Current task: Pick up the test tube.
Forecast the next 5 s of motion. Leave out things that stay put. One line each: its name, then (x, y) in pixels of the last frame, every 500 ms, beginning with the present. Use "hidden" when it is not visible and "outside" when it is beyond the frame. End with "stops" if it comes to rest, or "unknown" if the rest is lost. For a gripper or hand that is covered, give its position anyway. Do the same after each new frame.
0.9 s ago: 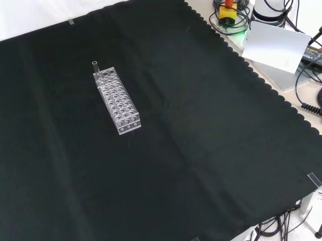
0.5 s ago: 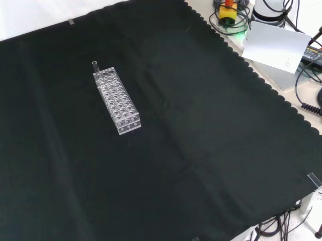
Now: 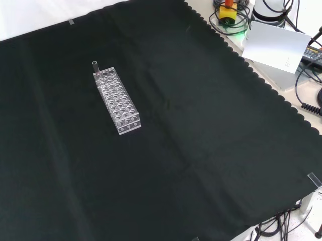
robot's hand: outside outside (127, 2) (109, 24) (100, 40) (99, 49) (98, 55) (96, 62) (98, 65) (97, 67) (98, 70)

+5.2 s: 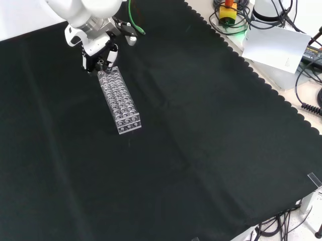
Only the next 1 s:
clear test tube: (104, 73) (101, 71) (100, 66)
robot's hand: (99, 69) (97, 67) (95, 62)

